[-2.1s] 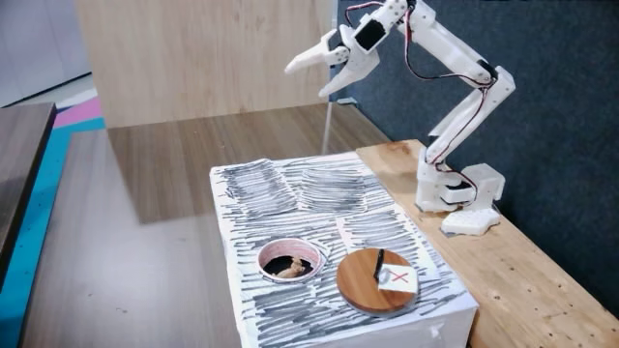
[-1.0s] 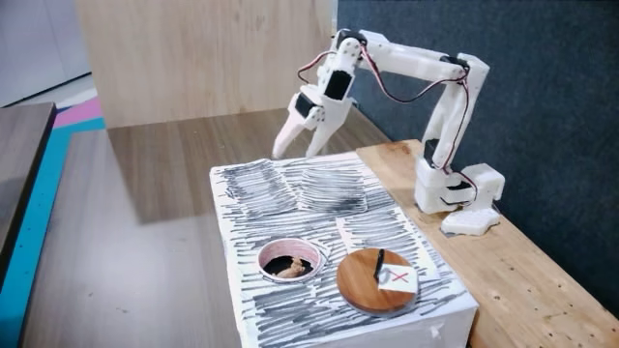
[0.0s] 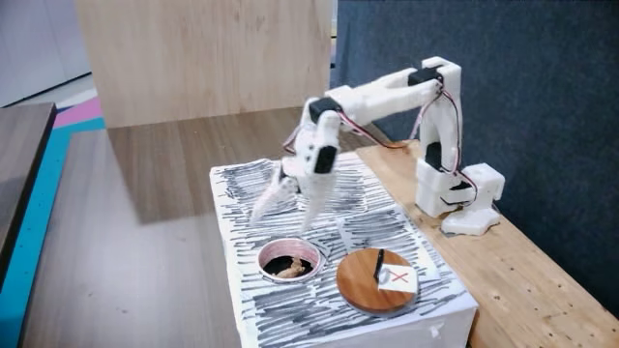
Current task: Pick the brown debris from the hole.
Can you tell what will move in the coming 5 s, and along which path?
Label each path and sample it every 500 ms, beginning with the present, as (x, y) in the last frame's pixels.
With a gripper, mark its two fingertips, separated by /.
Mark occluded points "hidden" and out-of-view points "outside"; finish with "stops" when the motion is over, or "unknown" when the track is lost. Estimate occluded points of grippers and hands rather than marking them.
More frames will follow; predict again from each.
gripper: (286, 234)/(279, 217) (290, 247)/(282, 229) (288, 250)/(289, 232) (295, 260)/(300, 241) (308, 281)/(310, 260) (310, 287)/(310, 266) (318, 290)/(314, 268) (293, 260)/(295, 246) (292, 259)/(293, 249) (292, 259)/(293, 249) (299, 263)/(302, 254)

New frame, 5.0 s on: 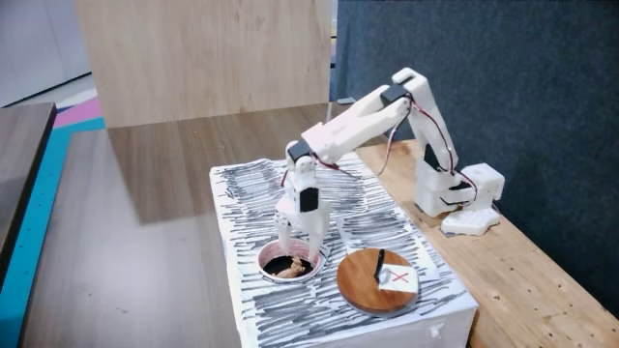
brown debris: (292, 269) (292, 269) (292, 269) (291, 269) (271, 243) (255, 157) (283, 110) (304, 102) (313, 122) (310, 134) (308, 166)
gripper: (299, 263)/(302, 254) (292, 276)/(294, 266) (292, 297)/(293, 286) (292, 296)/(292, 294) (261, 260)/(261, 258) (238, 154)/(239, 153) (276, 114)/(277, 113) (295, 107)/(296, 106) (308, 130)/(309, 129) (309, 131)/(310, 130) (308, 131)/(320, 120)

